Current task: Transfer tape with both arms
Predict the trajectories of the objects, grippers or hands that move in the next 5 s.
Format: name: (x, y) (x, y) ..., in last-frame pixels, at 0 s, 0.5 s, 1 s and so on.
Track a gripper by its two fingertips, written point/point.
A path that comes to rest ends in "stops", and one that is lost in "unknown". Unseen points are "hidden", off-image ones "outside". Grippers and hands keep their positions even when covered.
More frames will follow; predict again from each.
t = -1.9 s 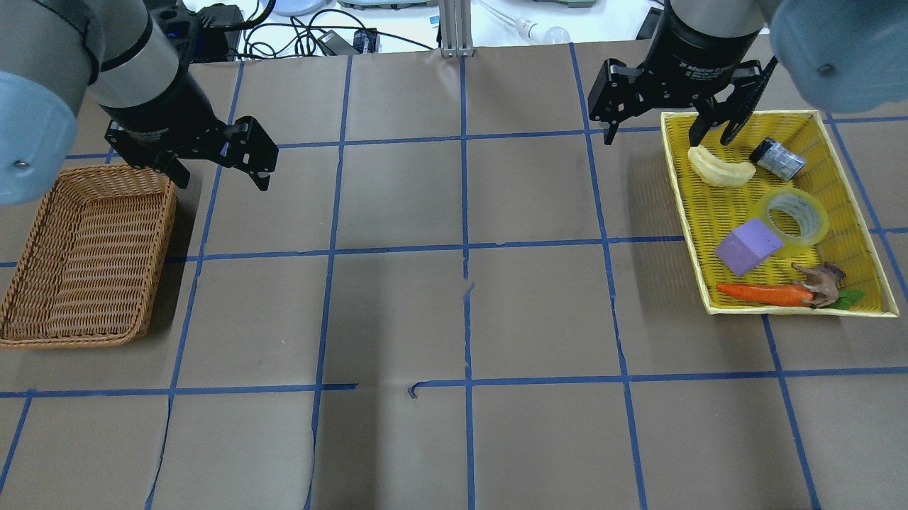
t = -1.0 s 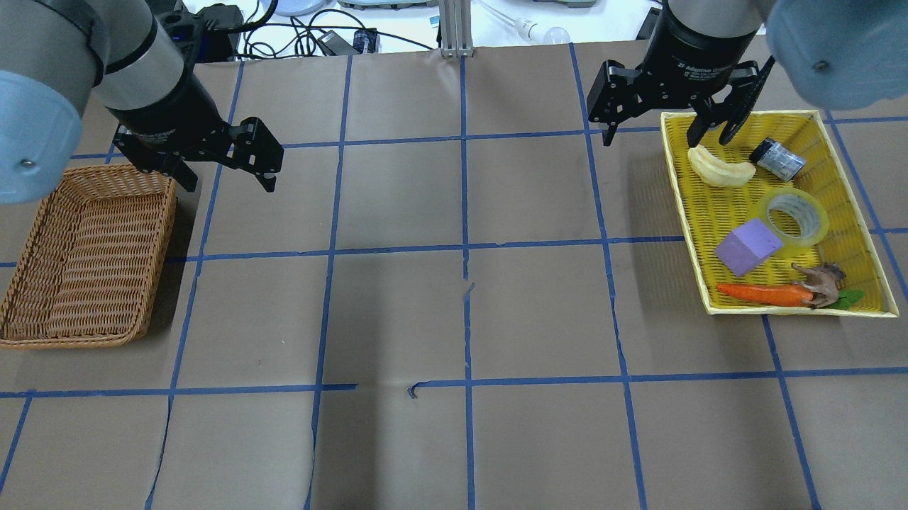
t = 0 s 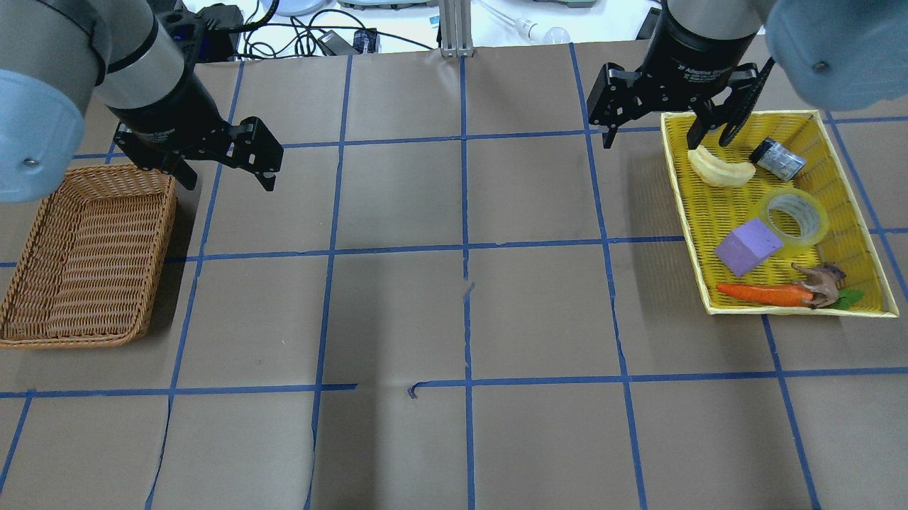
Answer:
yellow tape roll: (793, 218) (793, 218) (793, 218) (793, 218) (793, 218) (793, 218) (793, 218) (789, 203) (747, 154) (638, 124) (525, 174)
robot's right gripper: (608, 142)/(686, 144) (608, 143)/(686, 144) (614, 143)/(691, 142) (696, 136)/(763, 122) (759, 162)/(800, 136) (780, 194)/(808, 165) (785, 208)/(804, 188) (796, 193)/(802, 186) (783, 134)/(791, 127) (660, 109)/(670, 104) (534, 154)/(545, 150)

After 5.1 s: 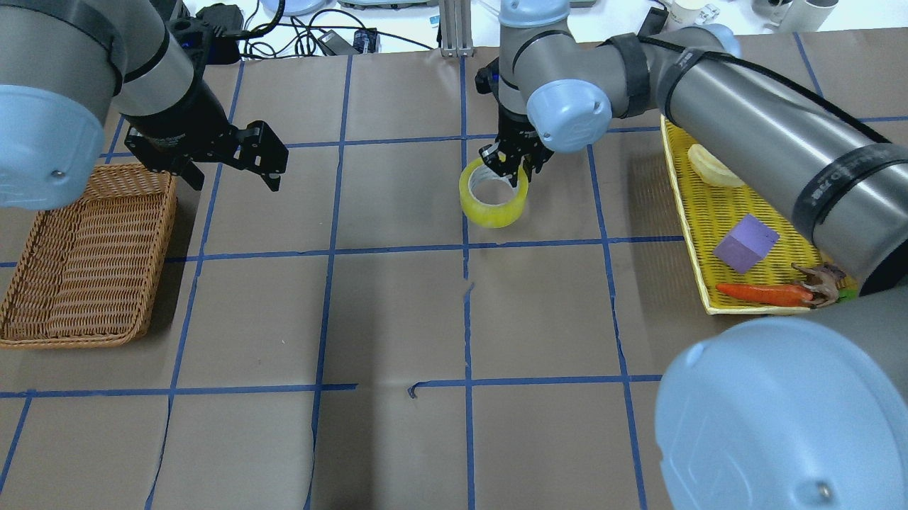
yellow tape roll: (494, 193) (470, 274) (468, 306) (471, 306) (471, 306) (471, 306) (471, 306) (471, 306) (473, 302) (476, 299) (411, 269)
robot's left gripper: (204, 184)/(274, 184) (205, 184)/(275, 184) (206, 184)/(275, 184) (208, 186)/(276, 186) (222, 175)/(288, 174) (315, 187)/(374, 182) (395, 254)/(448, 252) (420, 292)/(472, 289) (420, 303)/(470, 301) (433, 305)/(461, 304) (437, 279)/(449, 278)
robot's right gripper: (516, 182)/(527, 178) (490, 269)/(501, 265) (488, 299)/(499, 294) (470, 275)/(505, 262) (500, 178)/(557, 164) (604, 98)/(672, 92) (641, 98)/(717, 91) (642, 102)/(719, 96) stops

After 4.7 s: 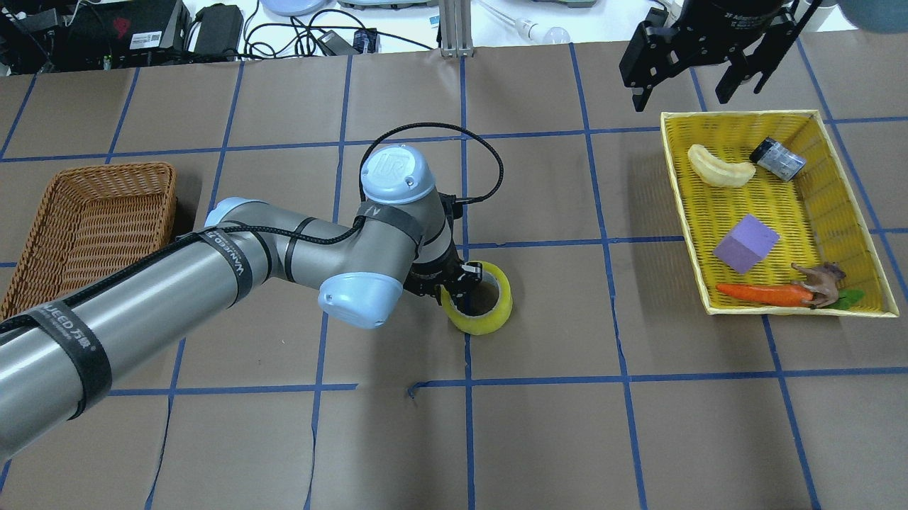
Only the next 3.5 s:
yellow tape roll: (477, 297) (355, 245) (233, 192) (157, 180) (127, 209) (97, 238) (88, 246) (88, 246)
robot's left gripper: (442, 300)/(454, 299) (405, 241)/(418, 240) (220, 166)/(234, 164) (59, 195)/(72, 193) (45, 236)/(57, 233) (37, 239)/(64, 232) (18, 191)/(75, 181) (75, 121)/(145, 116)

